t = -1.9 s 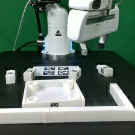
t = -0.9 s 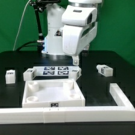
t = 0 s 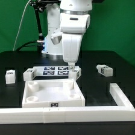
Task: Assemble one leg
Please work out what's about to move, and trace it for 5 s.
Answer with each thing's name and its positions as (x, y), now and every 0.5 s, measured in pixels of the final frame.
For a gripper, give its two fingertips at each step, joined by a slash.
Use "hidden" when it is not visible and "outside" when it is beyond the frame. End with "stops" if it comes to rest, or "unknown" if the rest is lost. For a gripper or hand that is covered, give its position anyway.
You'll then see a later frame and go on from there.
white square tabletop: (53, 94) (53, 94) (53, 94) (53, 94) (53, 94) (51, 94) (50, 94) (60, 94) (79, 96) (87, 97) (88, 98)
gripper: (71, 68)/(73, 60) (65, 72)/(66, 63) (55, 79)/(54, 72) (52, 85)/(52, 77) (55, 88)/(54, 80) (54, 85)/(54, 84) (54, 85)/(54, 84) (62, 85)/(62, 84) (82, 86)/(82, 85) (89, 87)/(89, 87) (88, 89)/(88, 85)

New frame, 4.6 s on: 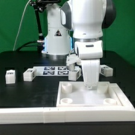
gripper: (89, 87)/(89, 87) (88, 89)/(88, 85) (89, 92)/(87, 83) (89, 79)/(89, 72) (88, 73)/(90, 67) (85, 72)/(98, 68) (96, 70)/(113, 68) (96, 70)/(113, 68) (99, 69)/(115, 67) (99, 68)/(115, 66) (103, 69)/(118, 67)

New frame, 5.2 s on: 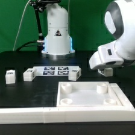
white table leg with tags: (105, 70) (105, 70) (104, 70) (104, 70) (103, 67) (102, 61) (101, 58) (102, 54) (100, 58) (102, 62) (105, 65)
gripper: (102, 69)/(117, 67) (98, 71)/(113, 69) (99, 73)/(111, 70) (102, 72)/(108, 71) (101, 70)/(108, 69) (98, 57)/(105, 55) (99, 61)/(106, 59) (98, 52)/(106, 51) (97, 56)/(105, 55) (91, 57)/(100, 56) (94, 60)/(103, 59)

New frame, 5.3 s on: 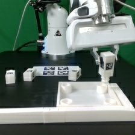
white table leg with tags: (107, 67) (109, 71) (113, 77) (114, 83) (113, 85) (112, 85) (112, 88) stops
gripper: (102, 64)/(112, 63) (102, 67)/(112, 65) (108, 73)/(118, 71) (109, 81)/(119, 80) (108, 81)/(119, 79) (106, 80)/(116, 79) (107, 84)/(117, 82) (106, 85)/(119, 83) (101, 85)/(124, 82) (101, 76)/(124, 73) (101, 80)/(124, 75)

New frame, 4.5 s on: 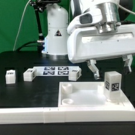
white table leg with tags: (113, 88) (113, 88) (113, 88) (113, 89) (114, 89) (114, 89) (115, 89) (116, 89) (115, 89) (115, 88) (114, 88)
gripper: (101, 76)/(124, 73) (101, 80)/(124, 75) (105, 82)/(128, 76) (110, 81)/(121, 78) (110, 80)/(122, 78) (110, 79)/(122, 80) (110, 78)/(125, 81) (108, 79)/(134, 79) (106, 81)/(129, 78) (106, 83)/(126, 79) (110, 82)/(120, 80)

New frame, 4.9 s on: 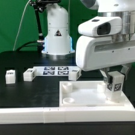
gripper: (110, 82)/(120, 80) (109, 82)/(120, 81) (108, 81)/(119, 82) (112, 80)/(120, 82) (106, 78)/(129, 82) (105, 82)/(131, 82) (102, 85)/(124, 81) (108, 84)/(118, 82) (108, 83)/(120, 82) (109, 82)/(119, 85) (109, 81)/(118, 85)

